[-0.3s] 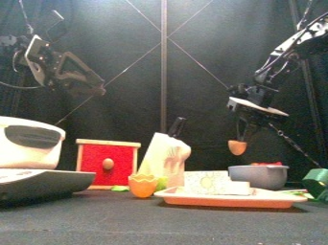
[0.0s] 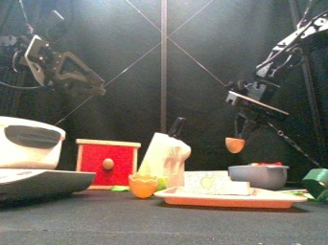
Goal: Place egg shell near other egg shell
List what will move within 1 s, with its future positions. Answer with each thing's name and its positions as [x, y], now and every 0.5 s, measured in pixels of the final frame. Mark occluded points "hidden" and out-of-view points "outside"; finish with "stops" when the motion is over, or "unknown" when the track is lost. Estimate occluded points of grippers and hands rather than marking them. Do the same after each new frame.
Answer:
orange egg shell half: [235, 145] [173, 133] [143, 165]
robot's right gripper: [233, 127] [168, 130] [159, 147]

